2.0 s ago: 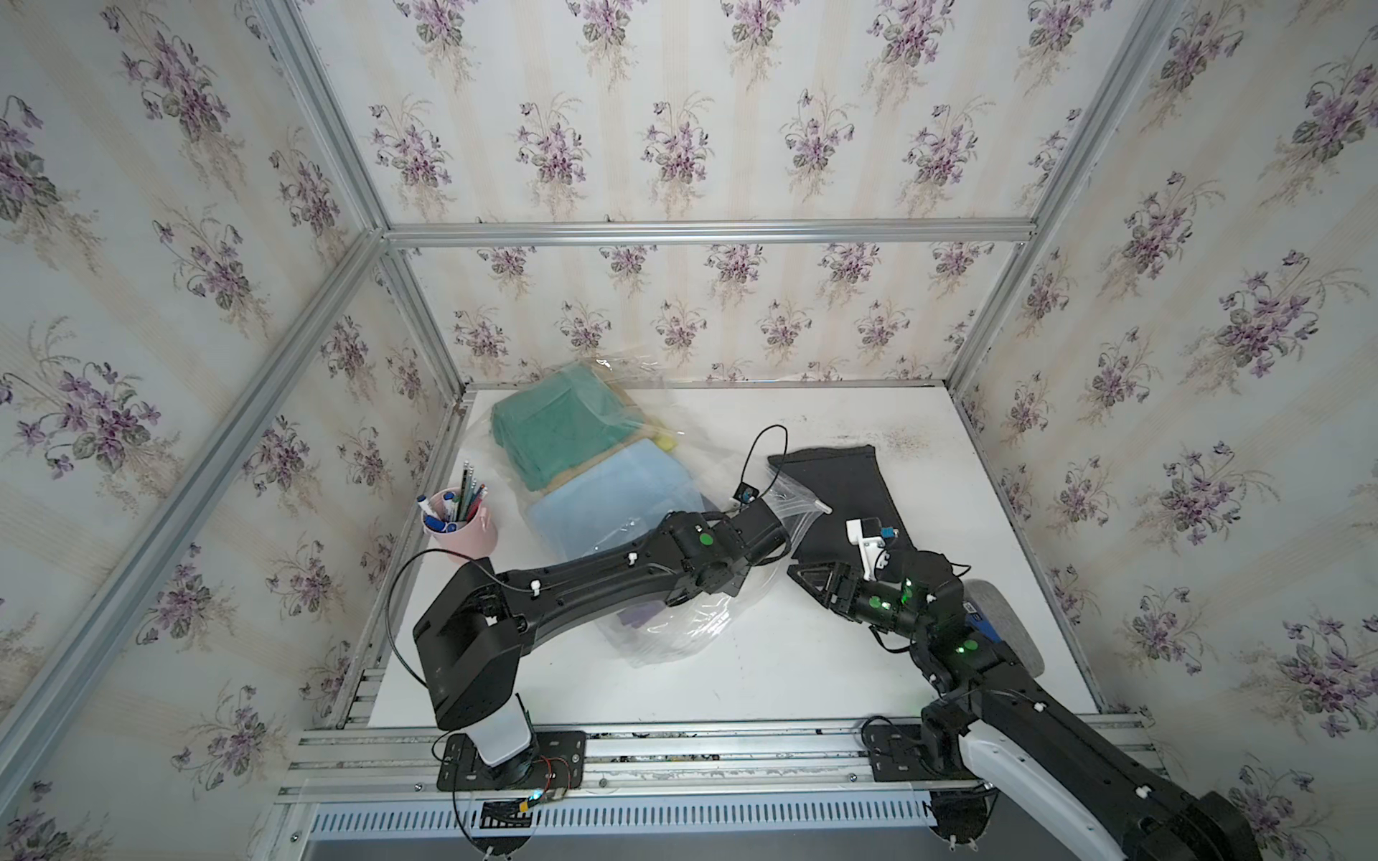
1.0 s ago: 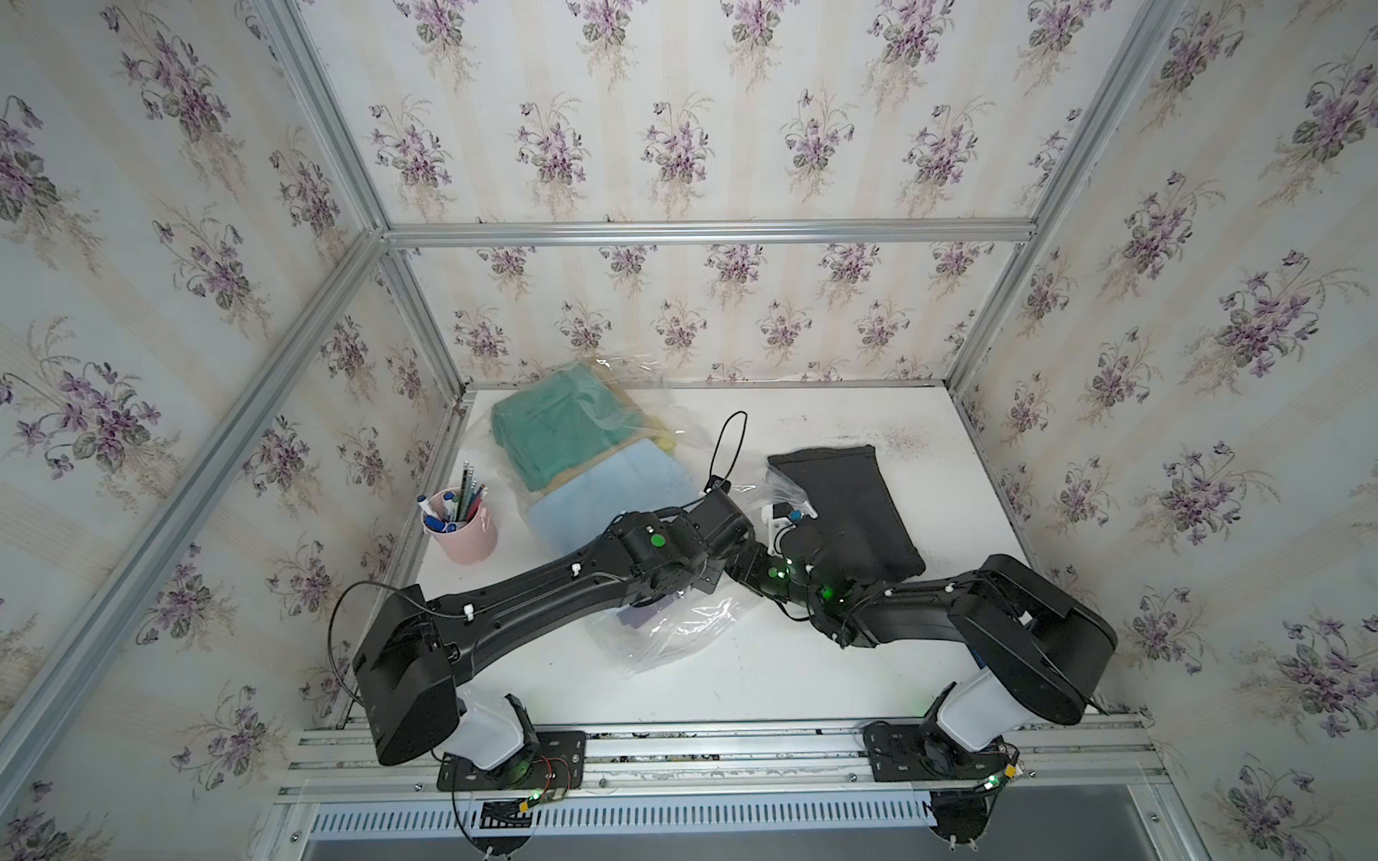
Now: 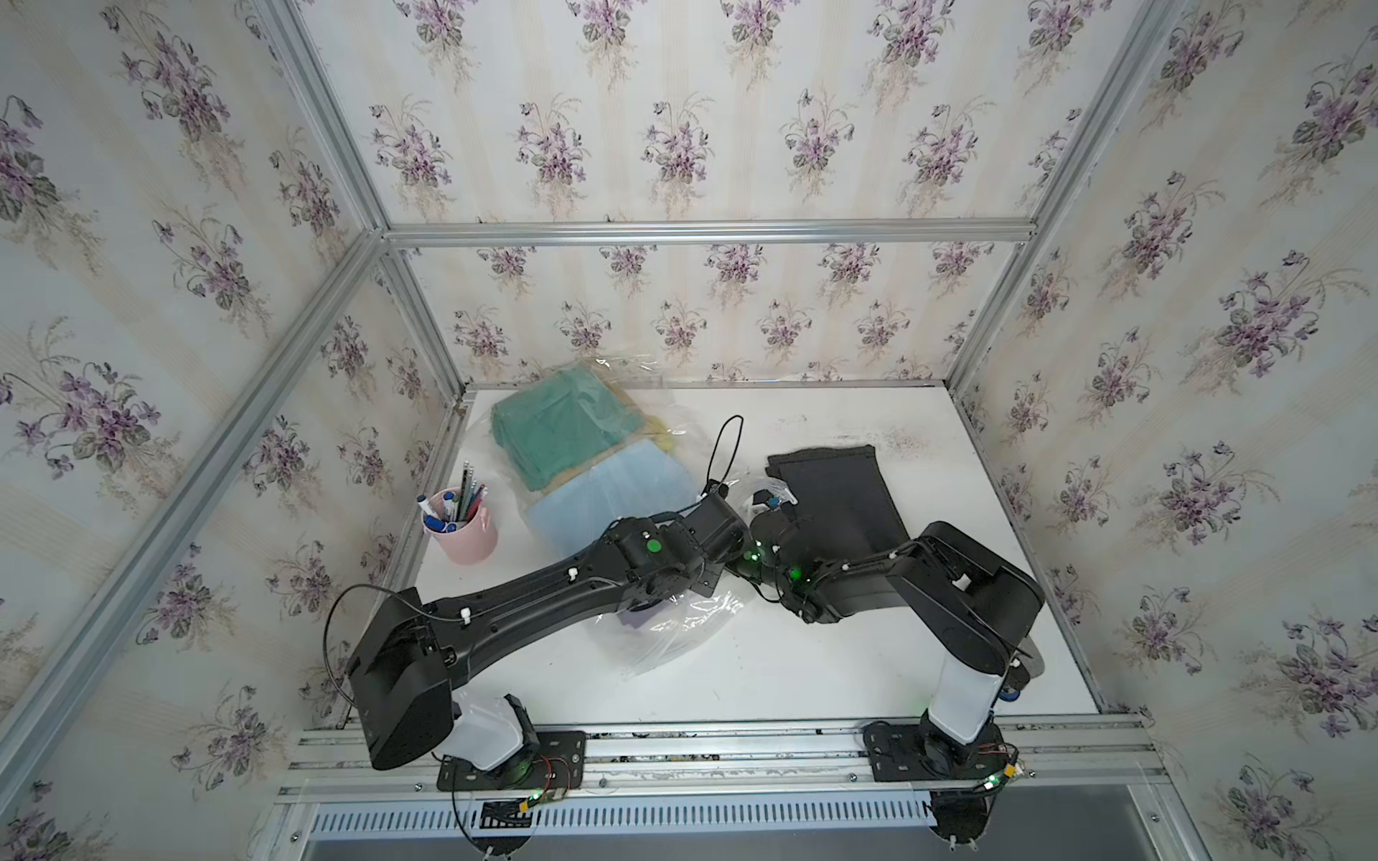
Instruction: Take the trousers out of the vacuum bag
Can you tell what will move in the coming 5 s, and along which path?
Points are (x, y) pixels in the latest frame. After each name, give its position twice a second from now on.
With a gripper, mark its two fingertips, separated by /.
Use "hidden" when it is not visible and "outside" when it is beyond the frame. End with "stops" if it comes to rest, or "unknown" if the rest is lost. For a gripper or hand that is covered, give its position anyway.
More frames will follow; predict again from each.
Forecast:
light blue folded trousers: (616, 506) (630, 514) (668, 547) (695, 572) (706, 579) (706, 579) (706, 579) (704, 568) (712, 564) (721, 559) (728, 555)
robot's left gripper: (696, 555)/(698, 556) (679, 550)/(681, 550) (675, 554)/(677, 554) (672, 556)/(674, 557) (675, 559)/(677, 559) (677, 560)/(679, 561) (677, 561)/(681, 562) (694, 560)/(742, 597) (721, 596)/(768, 646) (717, 610)/(760, 656) (705, 613)/(736, 645)
robot's right gripper: (700, 537)/(707, 541) (704, 530)/(706, 531) (735, 543)/(738, 544) (774, 576)/(776, 577) (775, 601)/(797, 614) (764, 606)/(787, 620) (755, 591)/(764, 596) (766, 570)/(769, 571) (788, 569)/(791, 571) stops

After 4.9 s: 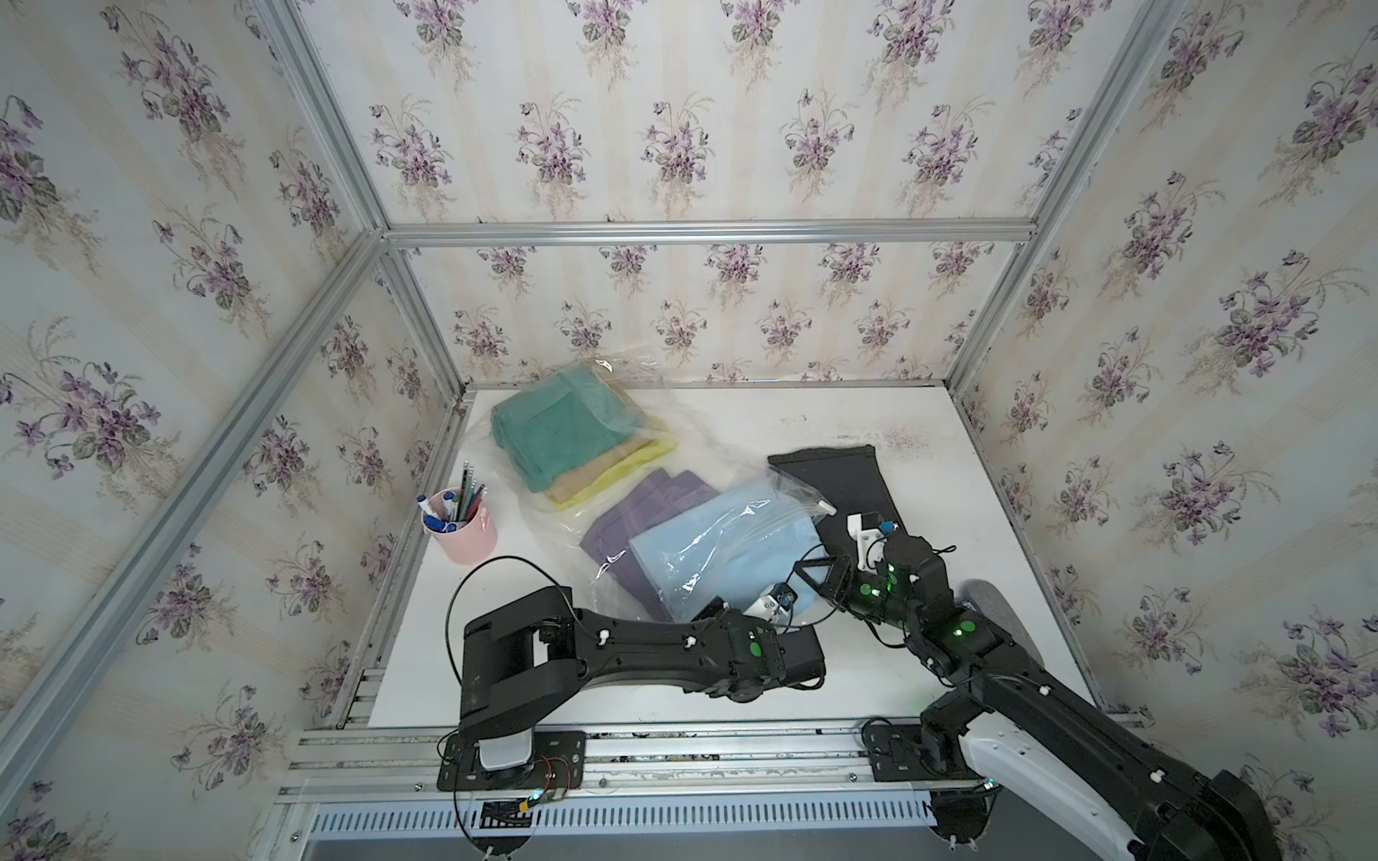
light blue folded trousers: (728, 555) (729, 555) (773, 534) (816, 495) (853, 452) (871, 418) (866, 412) (858, 422) (851, 445) (846, 472) (844, 483)
robot's left gripper: (709, 612)/(743, 648) (717, 621)/(721, 626) (729, 596)/(737, 604) (767, 566)/(775, 577) (794, 508)/(801, 519) (803, 448)/(809, 457) (804, 414)/(809, 422) (803, 418)/(808, 426) (807, 447)/(812, 454) (804, 502)/(815, 519) (787, 537)/(817, 581)
robot's right gripper: (798, 566)/(801, 569) (795, 561)/(797, 564) (810, 528)/(812, 530) (857, 493)/(859, 494) (867, 426)/(871, 427) (886, 387)/(891, 389) (887, 384)/(890, 387) (879, 396)/(880, 398) (884, 436)/(885, 438) (887, 483)/(889, 487) (891, 524)/(898, 533)

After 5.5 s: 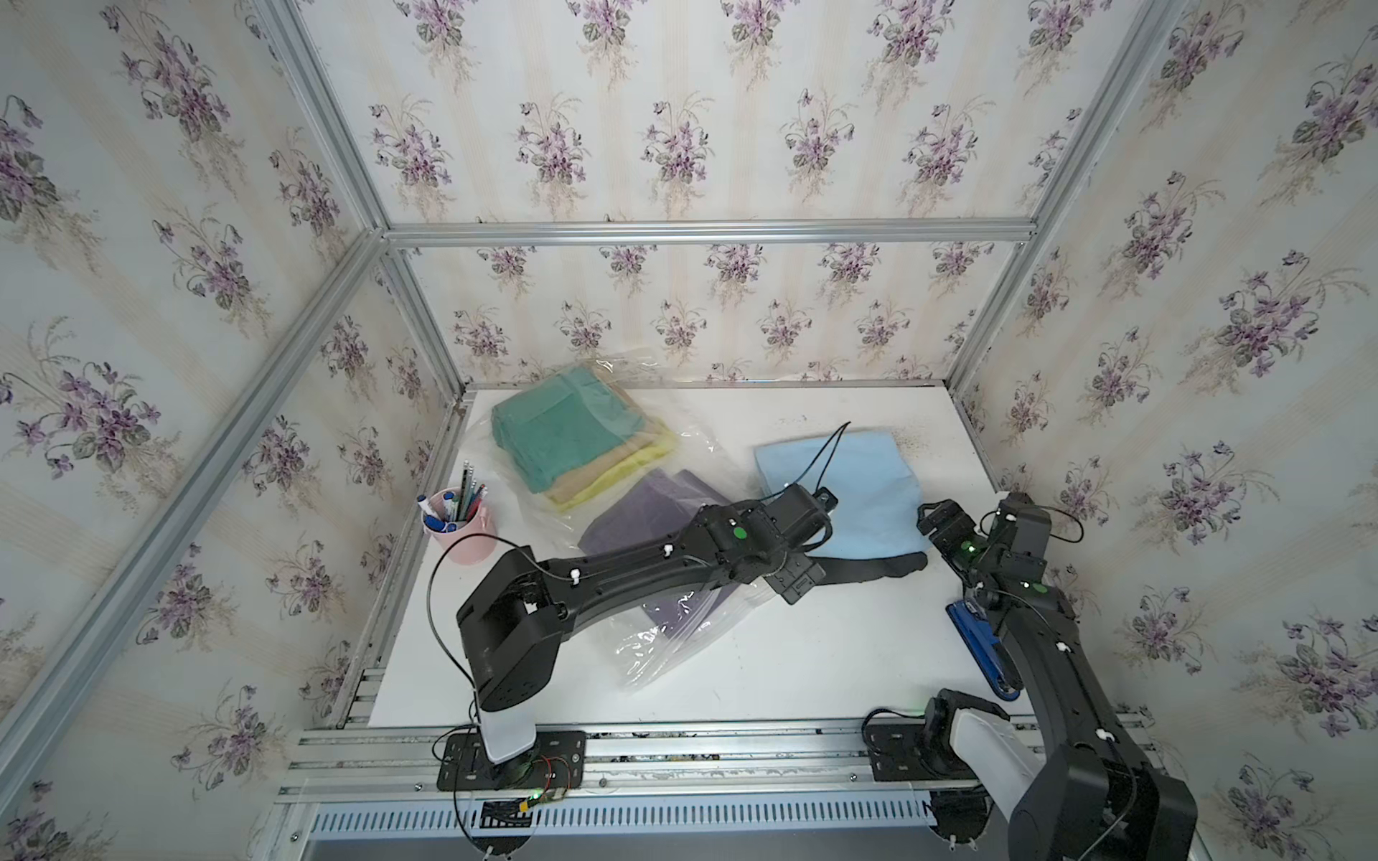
robot's left gripper: (765, 528)/(806, 573) (789, 515)/(829, 539) (813, 538)/(837, 549) (818, 575)/(841, 586) (803, 534)/(849, 557) (715, 533)/(766, 569) (688, 564)/(733, 605) (656, 574)/(698, 608) (623, 584)/(666, 613) (644, 571)/(696, 600) (693, 563)/(744, 597)
robot's right gripper: (922, 508)/(952, 543) (894, 480)/(917, 499) (884, 516)/(892, 525) (889, 540)/(897, 550) (895, 489)/(919, 512) (833, 493)/(877, 508) (825, 517)/(874, 528) (827, 488)/(875, 498) (825, 475)/(872, 487) (814, 516)/(847, 529) (815, 545)/(837, 558)

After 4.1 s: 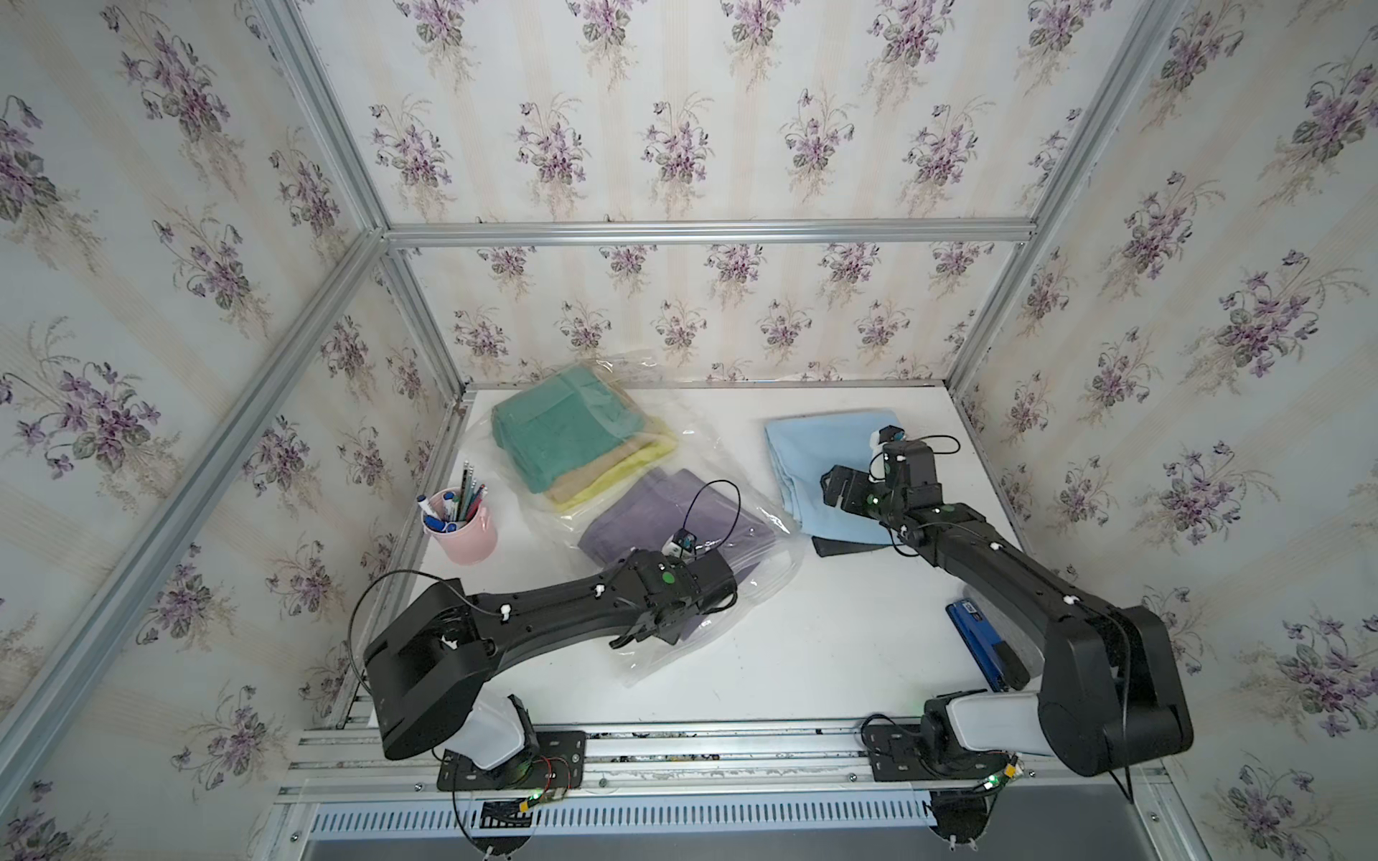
purple folded trousers: (678, 551) (678, 551) (678, 551) (678, 551) (678, 551) (678, 551) (678, 551) (687, 558) (715, 579) stops
robot's left gripper: (617, 583)/(661, 611) (654, 570)/(705, 600) (695, 562)/(744, 593) (712, 569)/(719, 572) (714, 563)/(716, 564) (714, 565)/(716, 566) (712, 567)/(714, 568) (700, 565)/(702, 566) stops
robot's right gripper: (824, 479)/(869, 492) (815, 523)/(844, 535) (813, 550)/(833, 562) (788, 572)/(801, 583) (774, 557)/(784, 567) (759, 548)/(771, 559) (752, 540)/(760, 545) (765, 546)/(767, 547) (795, 580)/(796, 581) (786, 593)/(806, 606) (778, 586)/(802, 602)

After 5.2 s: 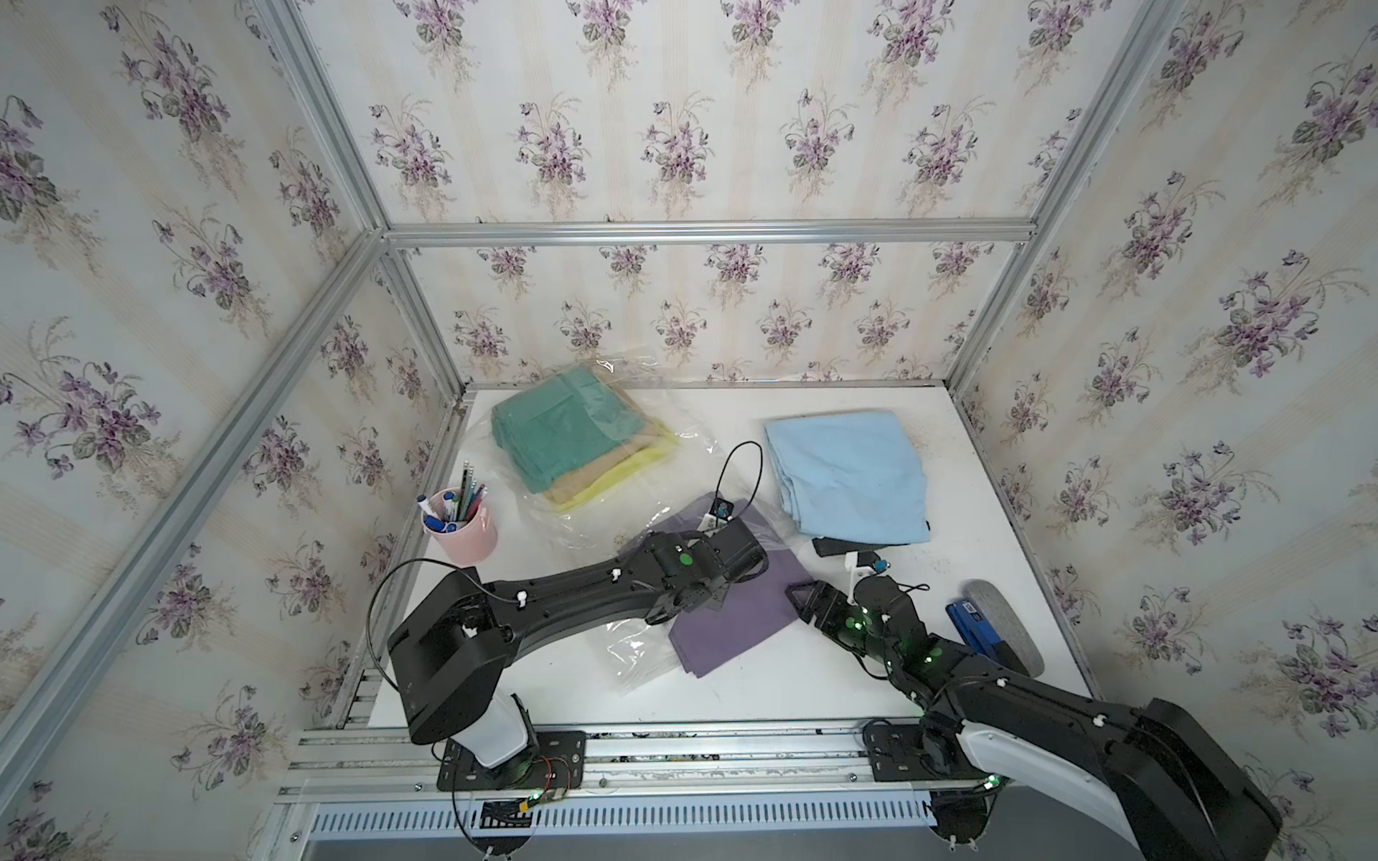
purple folded trousers: (721, 585) (721, 585) (721, 588) (719, 588) (721, 578) (721, 579) (723, 579) (723, 579) (724, 579) (730, 579) (758, 575)
robot's left gripper: (695, 569)/(697, 569) (694, 570)/(695, 571) (692, 570)/(693, 571) (701, 578)/(751, 616) (719, 622)/(767, 668) (702, 636)/(749, 671) (715, 653)/(719, 656) (713, 653)/(719, 657) (713, 653)/(719, 657) (714, 652)/(720, 656) (734, 629)/(741, 634)
robot's right gripper: (788, 590)/(814, 609) (778, 589)/(802, 611) (781, 592)/(788, 598) (789, 584)/(791, 585) (789, 574)/(791, 576) (792, 575)/(794, 576) (794, 582)/(797, 585) (785, 585)/(815, 610) (778, 587)/(800, 607) (782, 576)/(783, 577) (793, 548)/(796, 550)

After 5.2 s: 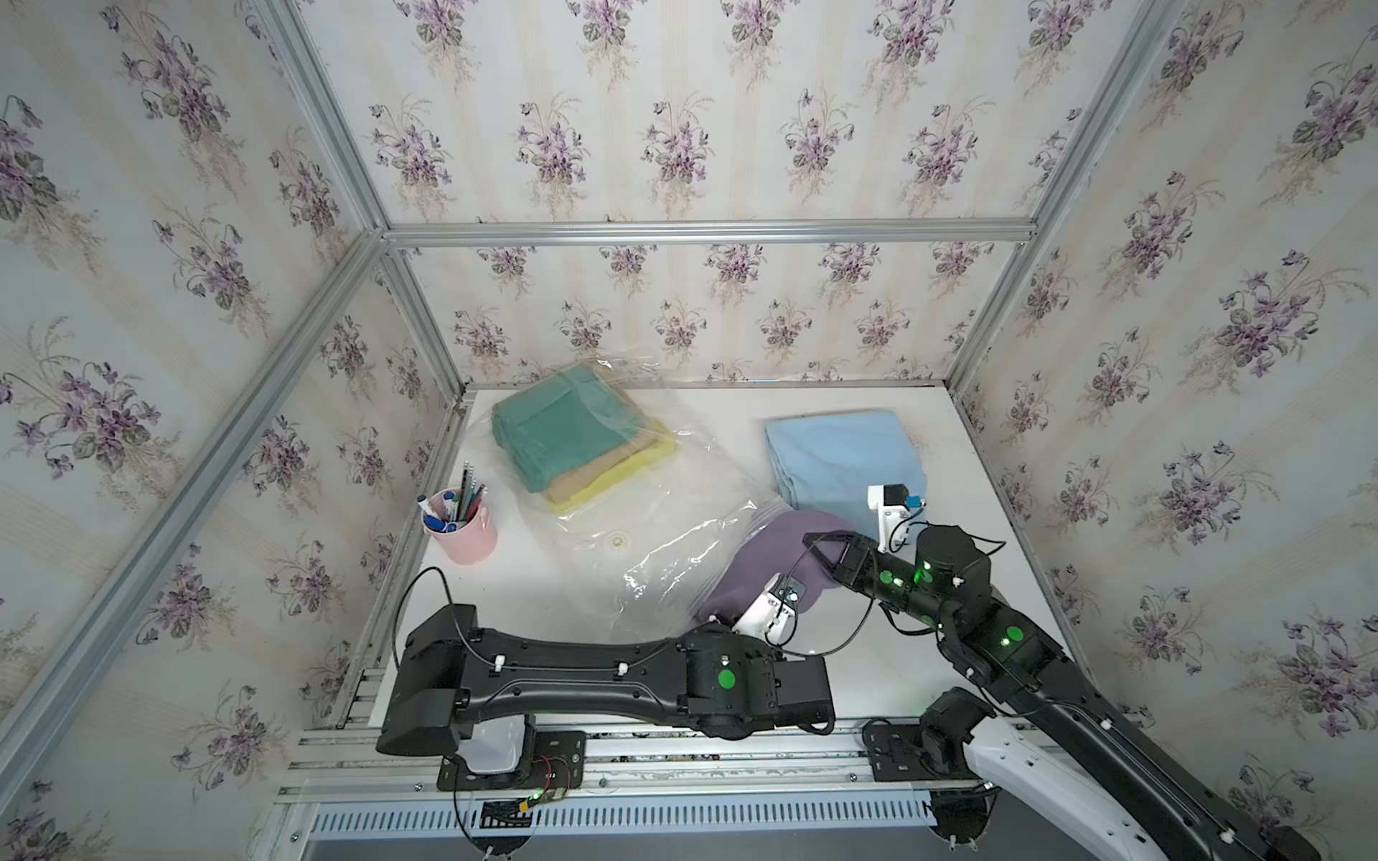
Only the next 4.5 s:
purple folded trousers: (775, 573) (822, 550) (863, 517) (876, 464) (873, 436) (868, 408) (864, 384) (863, 393) (862, 419) (861, 444)
robot's left gripper: (738, 618)/(744, 623) (762, 594)/(769, 600) (809, 560)/(815, 568) (818, 482)/(824, 489) (814, 430)/(820, 436) (815, 386)/(821, 391) (808, 360)/(814, 364) (810, 372)/(816, 375) (819, 413)/(825, 416) (822, 468)/(828, 472)
robot's right gripper: (806, 538)/(808, 540) (852, 518)/(855, 519) (891, 490)/(895, 491) (887, 444)/(892, 446) (906, 393)/(911, 395) (896, 369)/(898, 371) (888, 340)/(890, 342) (890, 358)/(891, 360) (901, 401)/(903, 403) (904, 447)/(906, 450)

